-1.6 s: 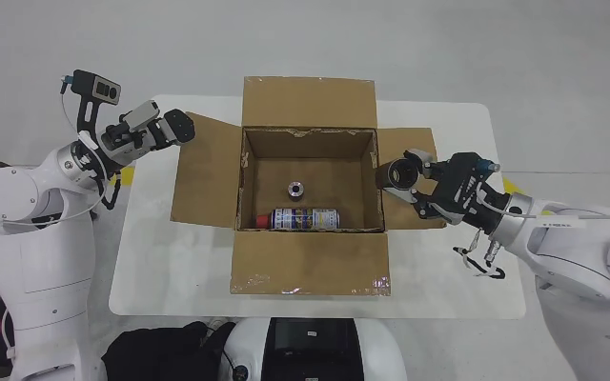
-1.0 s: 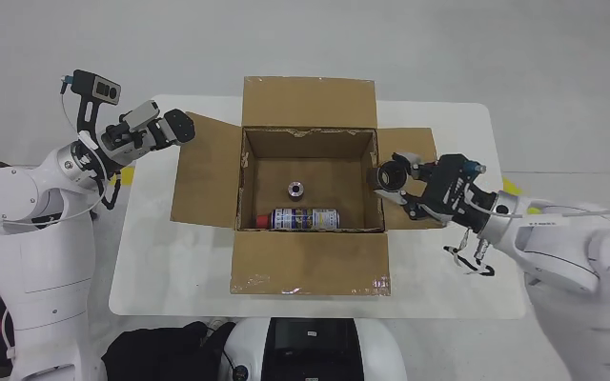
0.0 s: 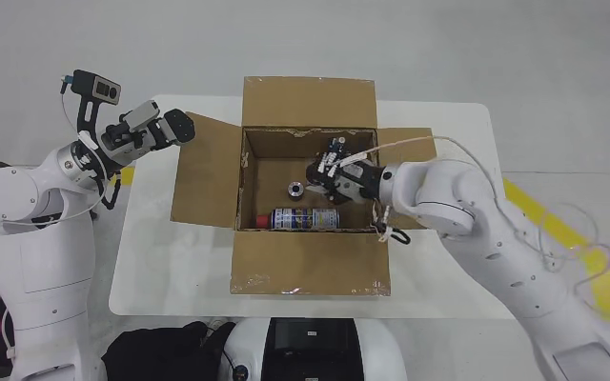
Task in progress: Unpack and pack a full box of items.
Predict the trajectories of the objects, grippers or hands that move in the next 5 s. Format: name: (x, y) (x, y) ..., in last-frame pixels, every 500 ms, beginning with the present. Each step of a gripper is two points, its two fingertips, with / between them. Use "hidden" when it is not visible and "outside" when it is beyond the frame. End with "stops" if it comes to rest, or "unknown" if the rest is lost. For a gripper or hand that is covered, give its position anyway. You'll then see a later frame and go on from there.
robot's right gripper: (307, 187)/(317, 163) (314, 185)/(324, 165) (311, 188)/(322, 170) (309, 199)/(331, 162) (280, 203)/(311, 149) (321, 207)/(347, 159) (387, 202)/(418, 171) (400, 201)/(433, 172) (409, 195)/(437, 173) (442, 180)/(449, 186) (439, 192)/(428, 197)

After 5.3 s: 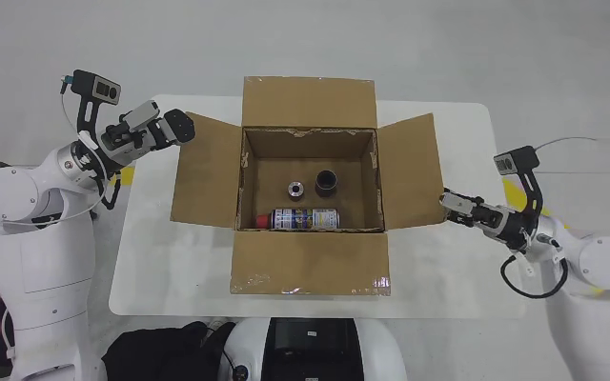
robot's left gripper: (192, 123)/(155, 106) (192, 123)/(155, 106) (192, 123)/(155, 106) (192, 123)/(155, 106) (192, 123)/(155, 106) (192, 123)/(155, 106) (192, 123)/(155, 106) (177, 118)/(140, 99) (170, 137)/(143, 115) (209, 142)/(188, 123) (247, 130)/(225, 113)
robot's right gripper: (444, 198)/(425, 196) (430, 204)/(412, 190) (363, 221)/(363, 196) (324, 229)/(346, 201) (317, 235)/(343, 205) (374, 185)/(392, 166) (457, 165)/(466, 166) stops

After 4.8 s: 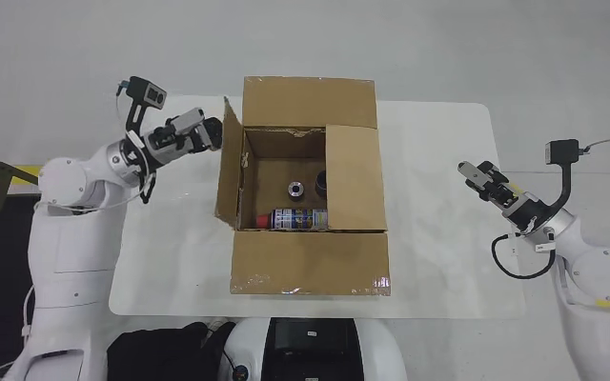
robot's left gripper: (227, 131)/(201, 113) (270, 141)/(260, 126) (275, 163)/(283, 153) (274, 169)/(286, 158) (234, 124)/(226, 108) (183, 117)/(152, 100) (175, 116)/(141, 98) stops
robot's right gripper: (461, 165)/(469, 166) (461, 165)/(469, 166) (461, 165)/(469, 166) (461, 165)/(469, 166) (461, 165)/(469, 166) (461, 165)/(469, 166) (461, 165)/(469, 166) (457, 168)/(464, 170) (406, 222)/(416, 221) (367, 258)/(378, 258) (377, 258)/(369, 261)

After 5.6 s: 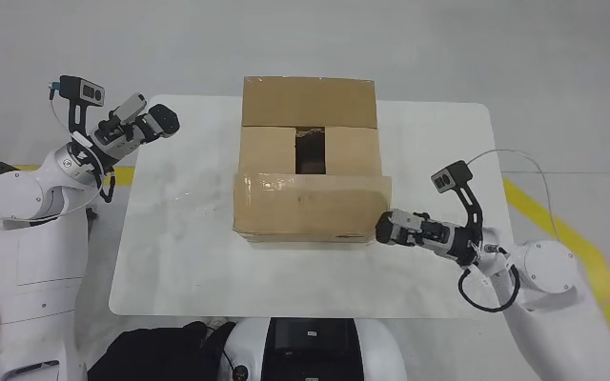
robot's left gripper: (175, 116)/(141, 98) (175, 116)/(141, 98) (178, 117)/(150, 99) (207, 109)/(196, 94) (232, 102)/(238, 89) (253, 87)/(252, 69) (259, 96)/(235, 74) (259, 134)/(237, 114) (256, 145)/(236, 127) (248, 147)/(226, 128) (222, 126)/(182, 107)
robot's right gripper: (393, 213)/(373, 223) (389, 187)/(366, 205) (389, 177)/(366, 201) (389, 177)/(366, 201) (389, 177)/(366, 201) (389, 177)/(366, 201) (389, 177)/(366, 201) (389, 177)/(366, 201) (394, 167)/(364, 192) (395, 135)/(365, 170) (387, 147)/(367, 178)

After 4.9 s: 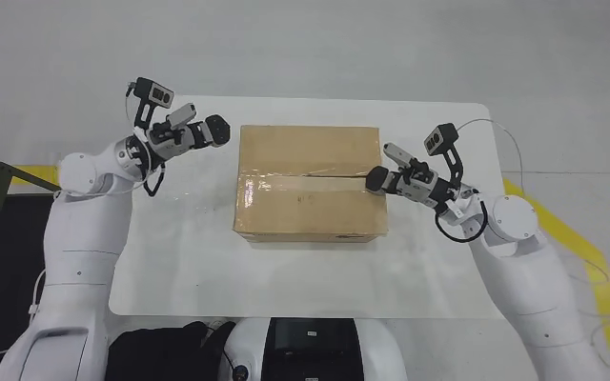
robot's left gripper: (229, 128)/(192, 108) (217, 133)/(180, 119) (217, 133)/(180, 119) (210, 136)/(174, 124) (189, 165)/(152, 160) (173, 171)/(138, 168) (124, 171)/(141, 168) (107, 188)/(158, 189) (108, 186)/(161, 190) (113, 185)/(169, 191) (113, 192)/(167, 193)

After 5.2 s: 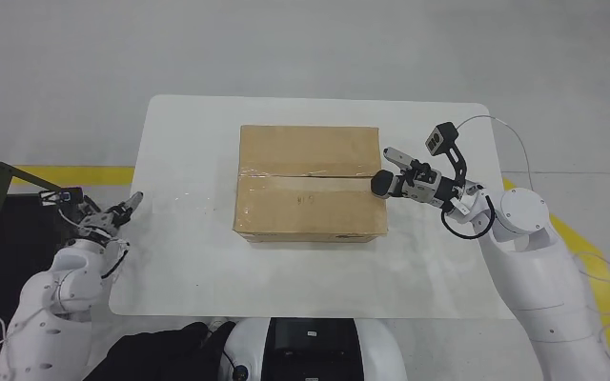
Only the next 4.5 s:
robot's left gripper: (88, 201)/(142, 194) (106, 194)/(159, 194) (123, 195)/(174, 200) (132, 198)/(179, 203) (149, 200)/(177, 203) (160, 199)/(174, 201) (157, 186)/(158, 186) (156, 154)/(157, 154) (144, 129)/(144, 129) (101, 149)/(101, 149)

